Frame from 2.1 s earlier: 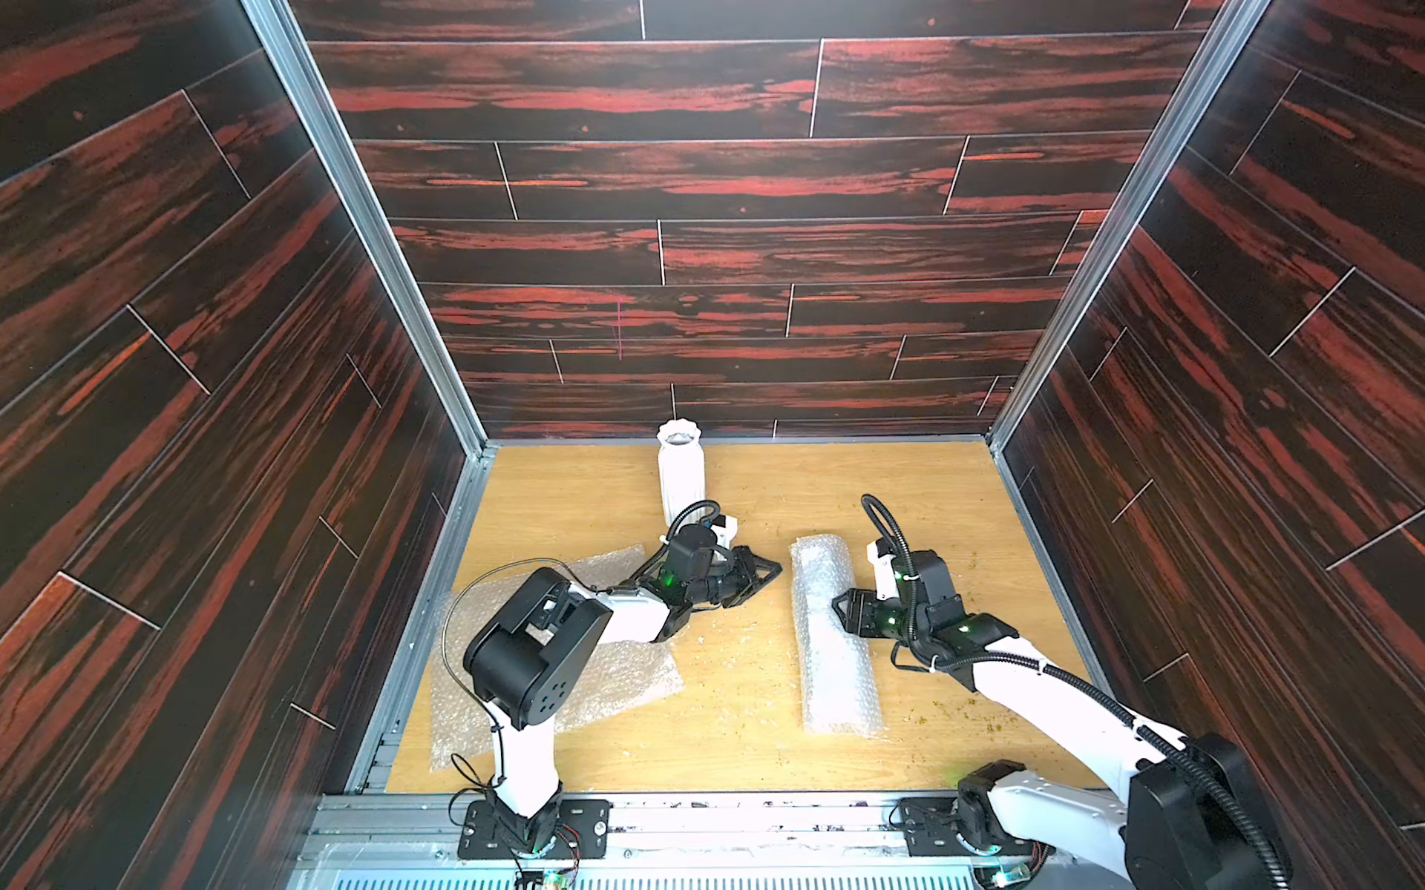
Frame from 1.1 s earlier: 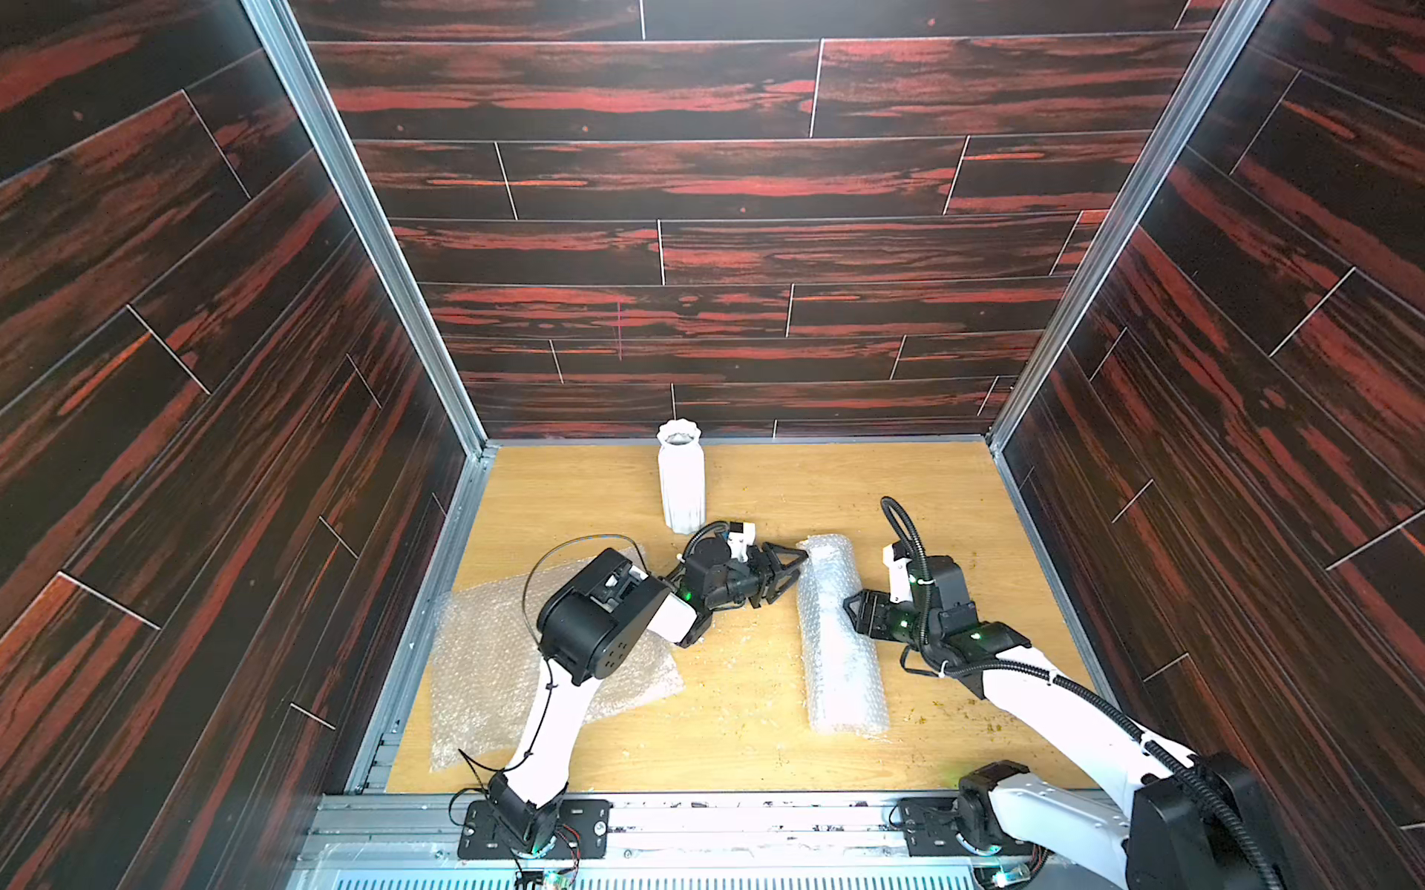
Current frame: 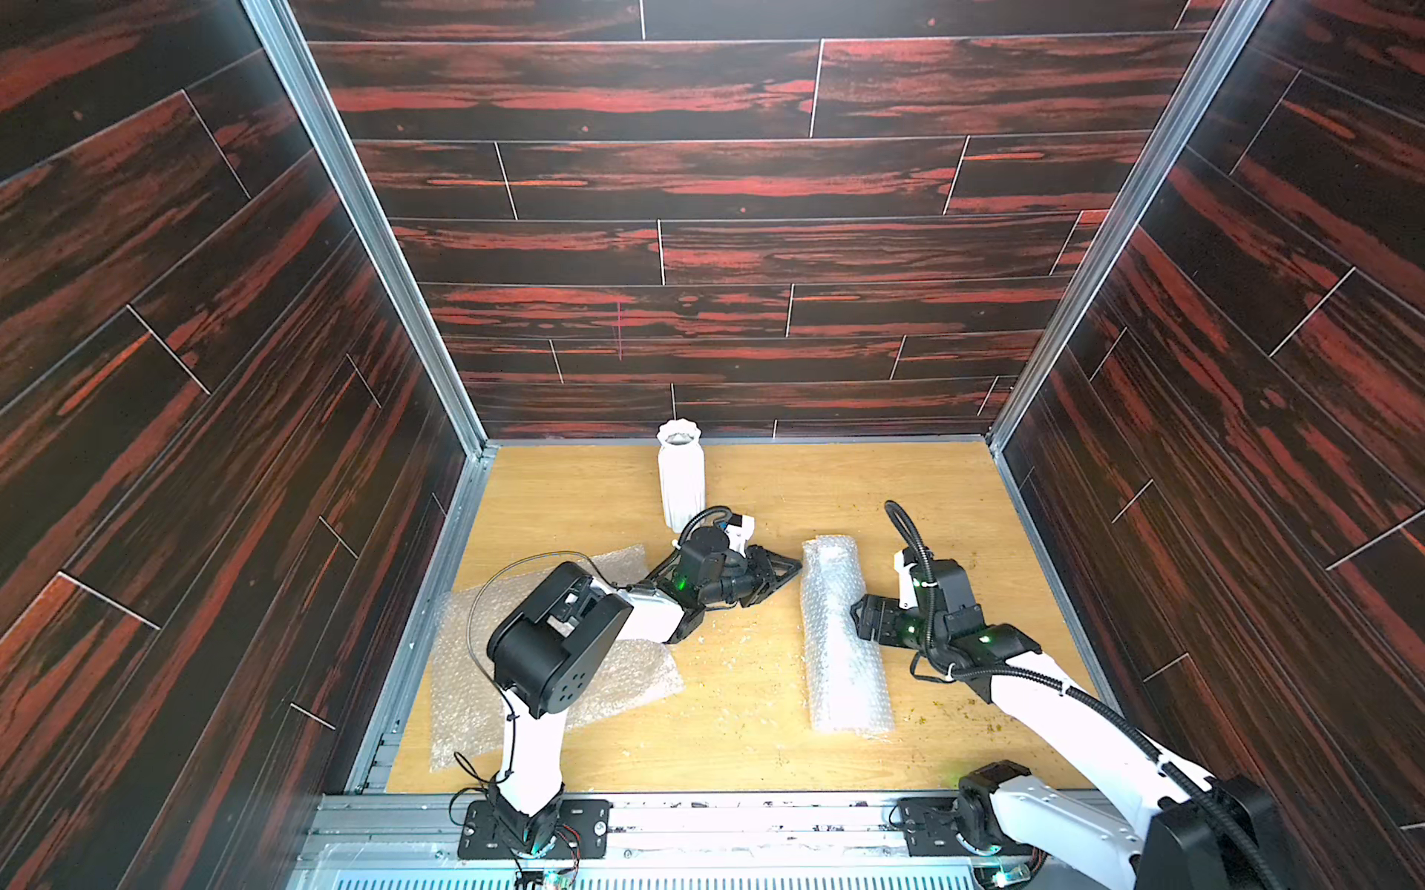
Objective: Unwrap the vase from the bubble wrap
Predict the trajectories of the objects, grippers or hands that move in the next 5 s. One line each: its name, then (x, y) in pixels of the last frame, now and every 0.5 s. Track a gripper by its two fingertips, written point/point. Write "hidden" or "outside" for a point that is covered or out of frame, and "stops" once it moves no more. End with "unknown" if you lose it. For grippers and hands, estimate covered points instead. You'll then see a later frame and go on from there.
robot's left gripper: (798, 570)/(802, 565) (776, 612)/(797, 603) (770, 672)/(802, 664) (770, 691)/(799, 687) (776, 693)/(802, 689) (782, 697)/(807, 690) (787, 699)/(815, 695) (807, 686)/(824, 683) (804, 684)/(805, 684) (779, 682)/(781, 682) (760, 673)/(761, 674)
robot's right gripper: (851, 610)/(896, 617) (838, 611)/(886, 612) (818, 683)/(874, 674) (844, 705)/(895, 698) (853, 718)/(902, 709) (861, 704)/(877, 702) (835, 675)/(837, 675) (827, 671)/(829, 671) (841, 663)/(843, 663) (886, 660)/(888, 660) (889, 673)/(926, 680)

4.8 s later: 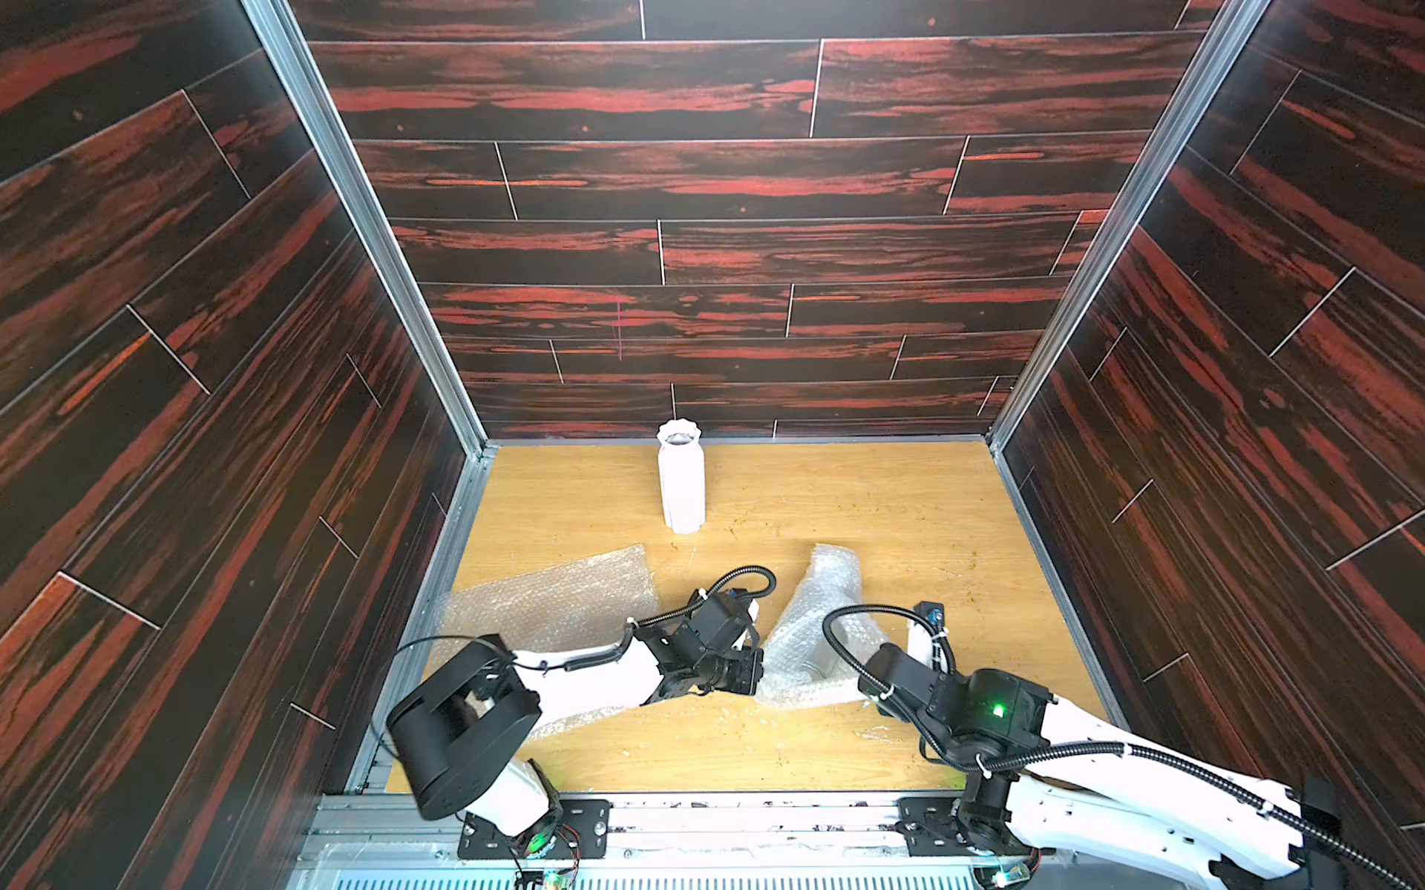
bubble wrap sheet: (819, 639) (823, 654) (828, 669) (829, 672) (830, 674) (830, 673) (830, 669) (829, 665) (826, 663) stops
robot's left gripper: (759, 672)/(760, 672) (768, 676)/(770, 676) (772, 681)/(773, 681) (774, 680)/(775, 680) (775, 680)/(777, 681) (762, 663)/(794, 673) (798, 632)/(825, 640) (814, 630)/(815, 631) (779, 634)/(780, 634) (732, 621)/(761, 625) (687, 601)/(729, 609)
robot's right gripper: (900, 671)/(902, 671) (865, 643)/(918, 648) (852, 628)/(897, 629) (845, 627)/(876, 627) (859, 631)/(869, 631) (866, 627)/(867, 627) (862, 621)/(864, 621) (867, 620)/(868, 620) (919, 626)/(921, 627) (924, 617)/(931, 619) (908, 577)/(961, 591)

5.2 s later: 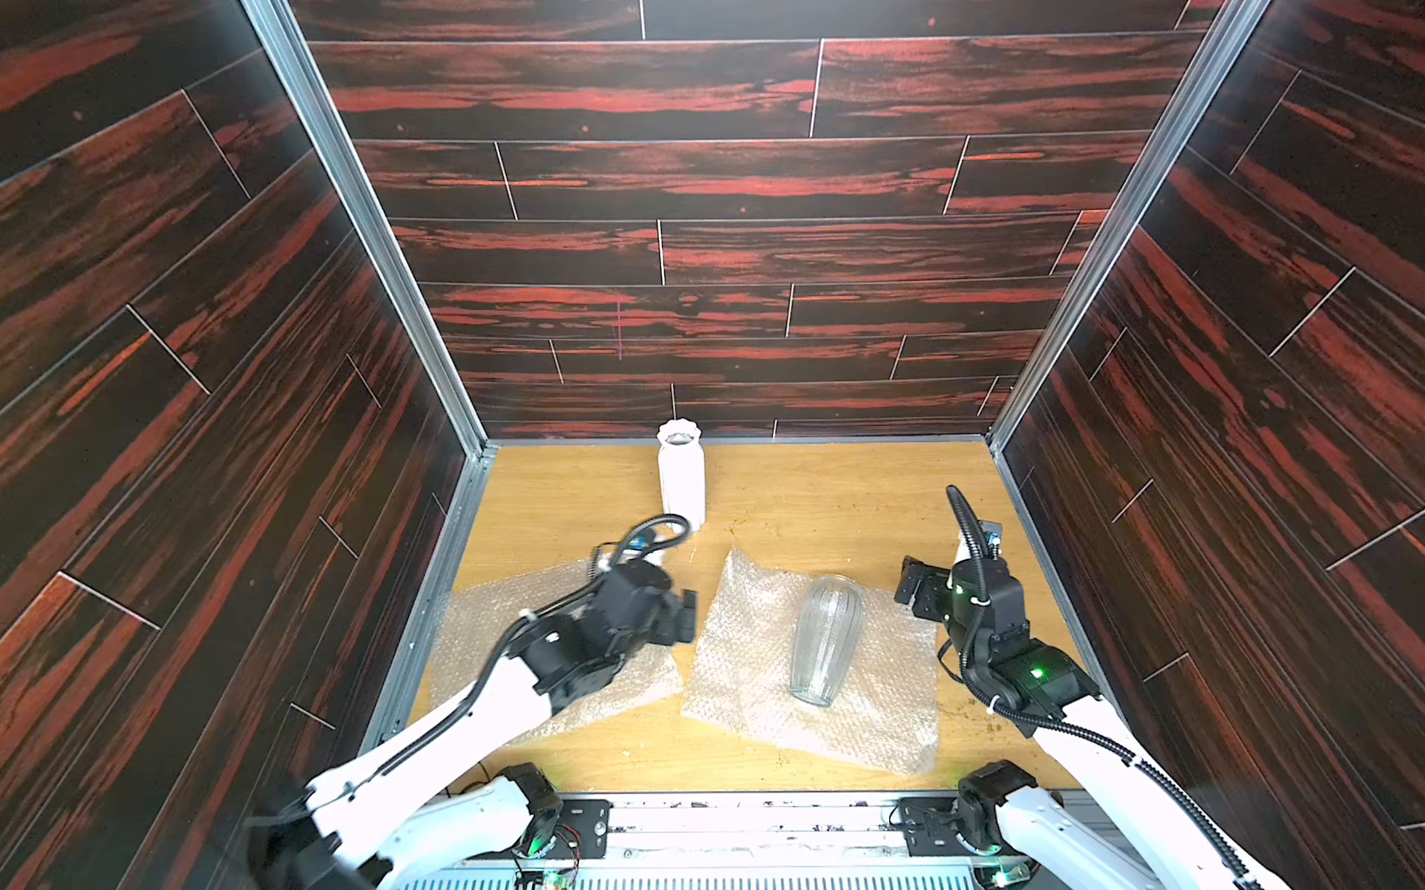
robot's left gripper: (635, 589)/(693, 597) (620, 580)/(677, 584) (662, 590)/(717, 601) (682, 604)/(734, 614) (724, 649)/(770, 662) (755, 628)/(802, 636) (747, 621)/(794, 628) (737, 626)/(784, 632) (730, 630)/(777, 635) stops
robot's right gripper: (906, 560)/(969, 573) (876, 541)/(935, 547) (836, 532)/(880, 535) (815, 565)/(852, 572) (826, 585)/(867, 595) (831, 587)/(872, 600) (824, 582)/(861, 599) (823, 578)/(861, 595) (823, 577)/(847, 588) (830, 577)/(859, 588) (835, 587)/(862, 595)

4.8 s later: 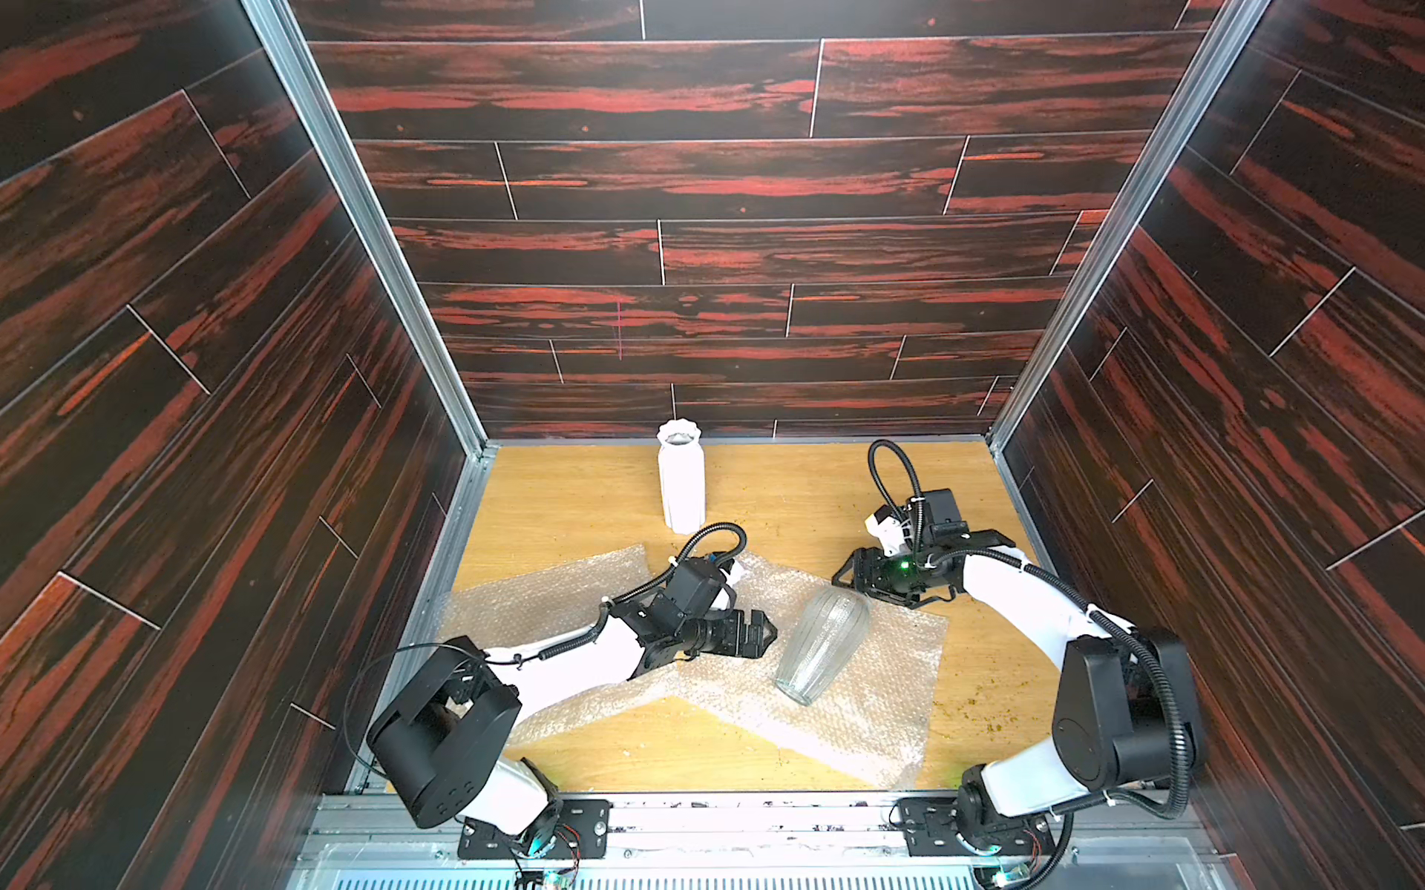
clear glass vase: (822, 643) (814, 650) (806, 657) (800, 662) (795, 664) (793, 665) (793, 665) (793, 666) (790, 669) (783, 665) (787, 637)
robot's left gripper: (727, 629)/(775, 634) (721, 630)/(769, 635) (721, 627)/(768, 633) (717, 626)/(765, 631) (712, 629)/(761, 633) (706, 636)/(754, 644) (711, 694)/(753, 708) (739, 720)/(772, 729) (734, 719)/(768, 726) (731, 716)/(766, 724) (730, 697)/(767, 706)
robot's right gripper: (833, 581)/(862, 591) (832, 590)/(855, 597) (817, 603)/(837, 610) (813, 612)/(826, 619) (810, 607)/(816, 611) (813, 606)/(816, 609) (811, 605)/(817, 609) (807, 609)/(814, 614) (795, 629)/(804, 632) (776, 629)/(779, 630) (786, 604)/(791, 603)

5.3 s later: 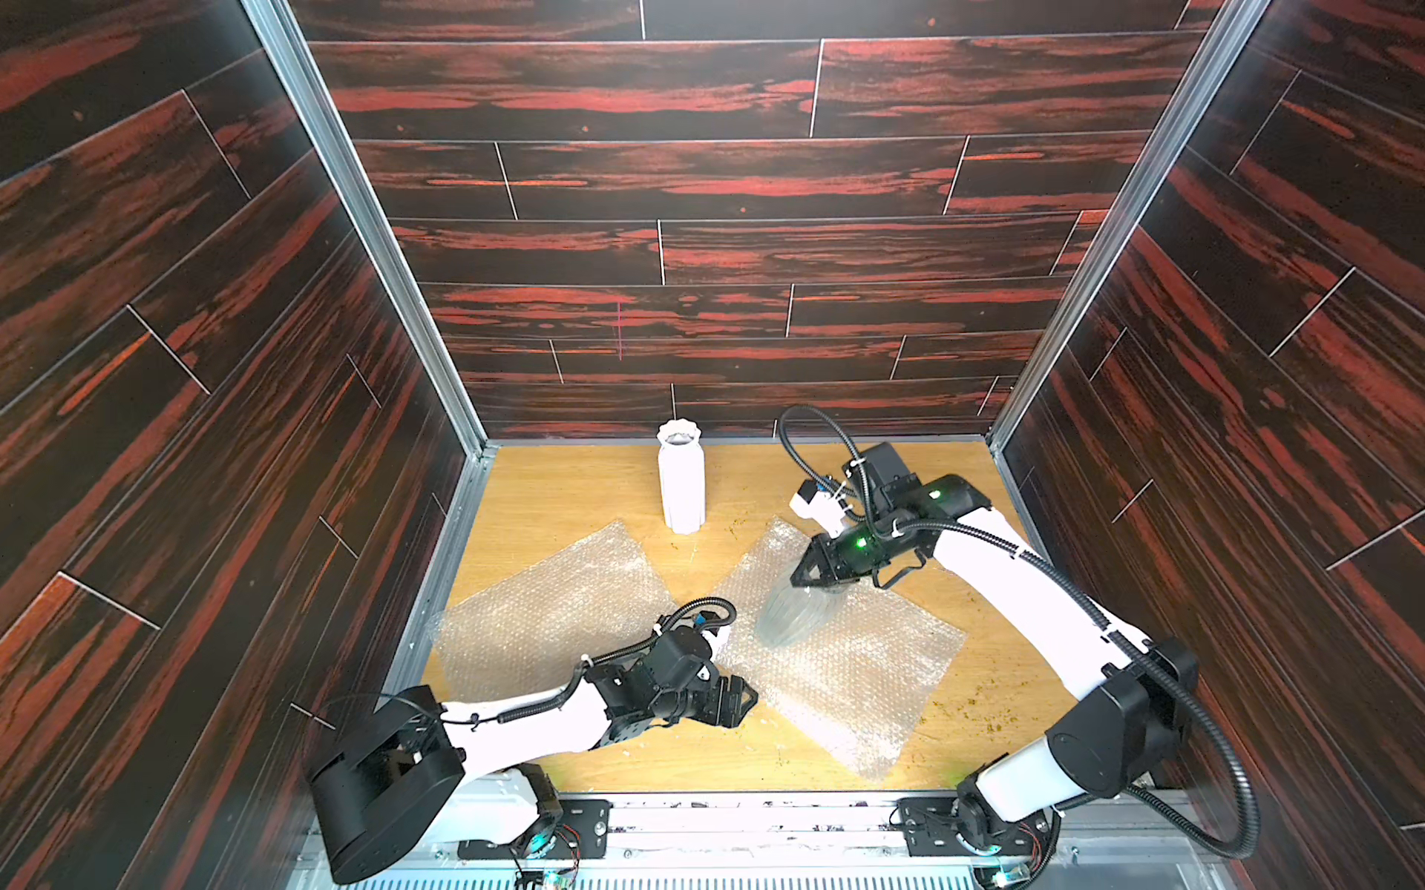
clear glass vase: (799, 605) (810, 516) (828, 464) (842, 472) stops
robot's left gripper: (717, 689)/(756, 699) (688, 674)/(730, 684) (660, 663)/(706, 670) (660, 666)/(705, 674) (668, 662)/(714, 671) (670, 660)/(716, 670) (673, 660)/(718, 670) (655, 626)/(714, 635) (564, 580)/(628, 565) (492, 559)/(558, 532) (485, 564)/(539, 543)
robot's right gripper: (793, 581)/(798, 580) (791, 500)/(796, 499) (813, 452)/(818, 452) (824, 461)/(829, 460) (826, 471)/(832, 470) (825, 470)/(834, 469) (820, 456)/(847, 455) (820, 441)/(872, 435) (899, 480)/(961, 481) (935, 569)/(984, 589) (927, 566)/(980, 573)

